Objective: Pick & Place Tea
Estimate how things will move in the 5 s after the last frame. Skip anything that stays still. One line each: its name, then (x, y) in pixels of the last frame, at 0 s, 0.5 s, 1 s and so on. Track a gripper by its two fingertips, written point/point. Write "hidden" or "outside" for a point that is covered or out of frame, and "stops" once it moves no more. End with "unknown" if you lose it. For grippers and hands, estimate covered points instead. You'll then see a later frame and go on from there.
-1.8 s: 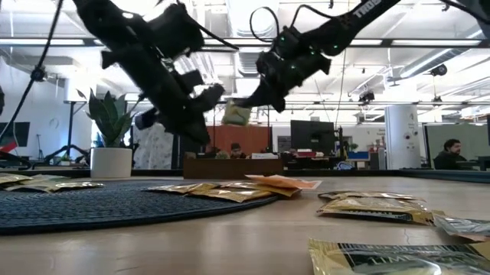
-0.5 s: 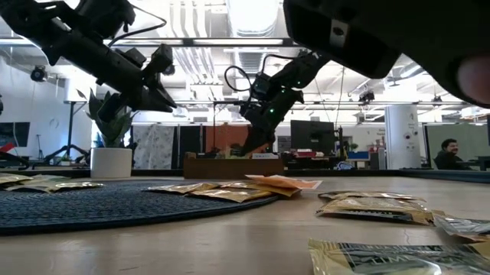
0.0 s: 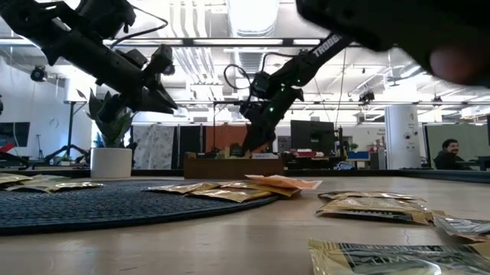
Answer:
gold and red tea packet: (371, 197) (371, 197) (371, 197) (371, 197) (370, 197) (369, 197) (366, 191) (364, 179) (366, 169) (363, 169) (352, 174)
gold and black tea packet: (377, 210) (377, 210) (377, 210) (377, 210) (377, 210) (377, 210) (372, 210) (362, 209) stops
robot's left gripper: (174, 111)/(177, 108) (171, 129)/(175, 125) (181, 146)/(184, 142) (207, 137)/(208, 133) (305, 140)/(307, 134) (312, 197)/(316, 193) (307, 200)/(311, 197) (338, 167)/(342, 162) (345, 144)/(349, 138) (342, 149)/(351, 136) (333, 161)/(342, 148)
robot's right gripper: (240, 150)/(243, 152) (261, 117)/(262, 124) (313, 124)/(313, 134) (357, 130)/(364, 146) (398, 144)/(413, 161) (388, 178)/(408, 197) (377, 181)/(394, 200) (376, 190)/(390, 205) stops

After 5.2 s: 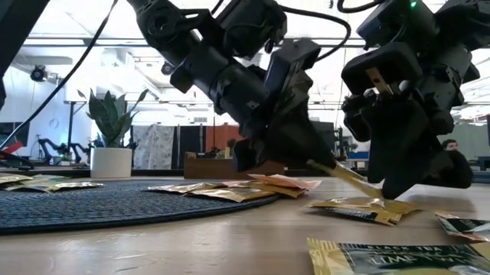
gold and red tea packet: (348, 176) (282, 130) (207, 82) (247, 82) (247, 81) (254, 73) (260, 66) (265, 60) (266, 62) (261, 62) (254, 61)
gold and black tea packet: (362, 209) (378, 210) stops
robot's left gripper: (326, 169)/(328, 166) (268, 112)/(268, 112) (205, 76)/(205, 76) (238, 74)/(238, 74) (238, 77)/(238, 77) (245, 70)/(245, 70) (251, 65)/(251, 65) (256, 57)/(256, 56) (254, 58)/(256, 51) (245, 65)/(250, 55) (231, 53)/(233, 45)
robot's right gripper: (375, 183)/(386, 197) (333, 119)/(340, 135) (292, 75)/(295, 88) (270, 59)/(273, 60) (269, 61)/(273, 58) (266, 66)/(269, 58) (262, 65)/(266, 58) (263, 64)/(265, 61) (265, 64)/(265, 64) (260, 75)/(260, 75) (258, 65)/(258, 66)

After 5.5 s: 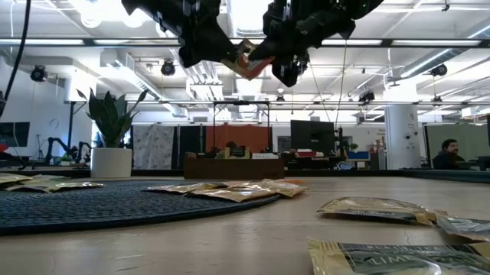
gold and red tea packet: (247, 60) (241, 57) (224, 79) (205, 118) (208, 133) (209, 148) (209, 158) stops
robot's left gripper: (233, 61)/(236, 52) (238, 60)/(238, 59) (223, 82)/(223, 82) (202, 119)/(202, 119) (204, 139)/(204, 139) (202, 149)/(202, 149) (203, 155)/(203, 155) (197, 156)/(198, 157) (210, 120)/(213, 119) (146, 133)/(150, 132) (80, 145)/(86, 144)
robot's right gripper: (250, 58)/(250, 59) (246, 56)/(246, 56) (253, 72)/(255, 82) (263, 87)/(266, 99) (267, 94)/(271, 104) (268, 96)/(272, 105) (270, 98)/(274, 106) (274, 106)/(278, 113) (273, 104)/(277, 112) stops

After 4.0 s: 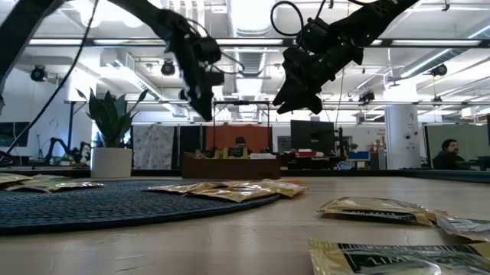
yellow tea packet: hidden hidden hidden hidden hidden hidden hidden hidden hidden (453, 228) (286, 196)
lemon lime black tea packet: (406, 264) (406, 264) (406, 264) (406, 264) (406, 264) (406, 264) (406, 264) (406, 264) (406, 264) (386, 264) (352, 267)
gold and black tea packet: (378, 210) (378, 210) (378, 210) (378, 210) (378, 210) (378, 210) (378, 210) (378, 210) (378, 210) (339, 208) (277, 184)
shiny red and black tea packet: (474, 228) (474, 228) (474, 228) (474, 228) (474, 228) (474, 228) (474, 228) (474, 228) (474, 228) (421, 208) (376, 196)
blue woven placemat: (107, 202) (107, 202) (107, 202) (107, 202) (107, 202) (107, 202) (107, 202) (107, 202) (107, 202) (107, 202) (92, 198)
gold tea packet: (231, 194) (231, 194) (231, 194) (231, 194) (231, 194) (231, 194) (231, 194) (231, 194) (231, 194) (231, 194) (211, 190)
gold tea packet: (181, 188) (181, 188) (181, 188) (181, 188) (181, 188) (181, 188) (181, 188) (181, 188) (181, 188) (181, 188) (167, 186)
gold tea packet: (269, 188) (269, 188) (269, 188) (269, 188) (269, 188) (269, 188) (269, 188) (269, 188) (269, 188) (269, 188) (231, 183)
robot's left gripper: (210, 120)/(213, 119) (146, 133)/(150, 132) (80, 145)/(86, 144) (159, 136)/(161, 132) (166, 140)/(164, 137) (178, 144)/(176, 142) (163, 157)/(161, 155) stops
robot's right gripper: (273, 104)/(277, 112) (273, 104)/(277, 111) (273, 102)/(276, 110) (311, 127)/(313, 136) (388, 119)/(393, 134) outside outside outside outside (488, 246)/outside (292, 181)/(302, 190)

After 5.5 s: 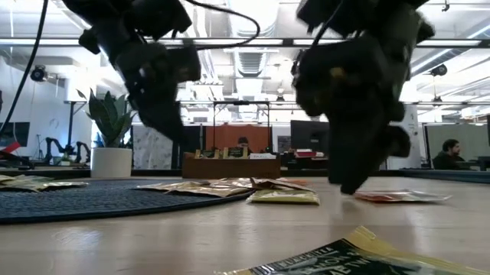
yellow tea packet: (283, 197) (283, 197) (285, 195) (287, 170) (290, 146) (280, 87) (279, 56) (289, 57) (293, 56) (273, 57) (257, 28)
robot's left gripper: (188, 144)/(187, 139) (223, 174)/(224, 166) (258, 204)/(261, 196) (274, 208)/(280, 200) (231, 160)/(237, 152) (210, 44)/(219, 31) (220, 16)/(228, 1) (239, 25)/(244, 13) (243, 36)/(247, 25) (243, 38)/(247, 26) (237, 51)/(241, 41)
robot's right gripper: (334, 179)/(345, 188) (314, 187)/(328, 195) (310, 191)/(324, 199) (294, 184)/(306, 192) (300, 166)/(300, 166) (280, 69)/(280, 70) (286, 64)/(286, 64) (297, 58)/(297, 58) (302, 55)/(302, 55) (285, 61)/(286, 61) (248, 34)/(248, 35)

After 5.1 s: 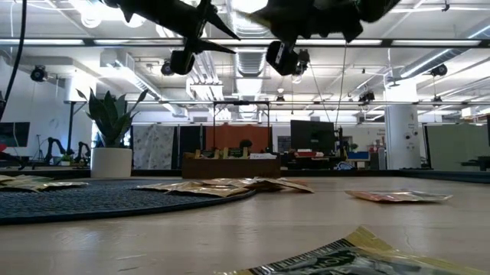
yellow tea packet: (256, 18) hidden hidden hidden hidden hidden hidden hidden (283, 2) (263, 46) (243, 91)
robot's left gripper: (236, 51)/(241, 40) outside outside outside outside outside outside outside outside (227, 58)/(227, 58) (223, 107)/(223, 107)
robot's right gripper: (253, 12)/(252, 13) outside outside outside outside outside outside outside outside outside/(315, 19) (321, 15)/(317, 40)

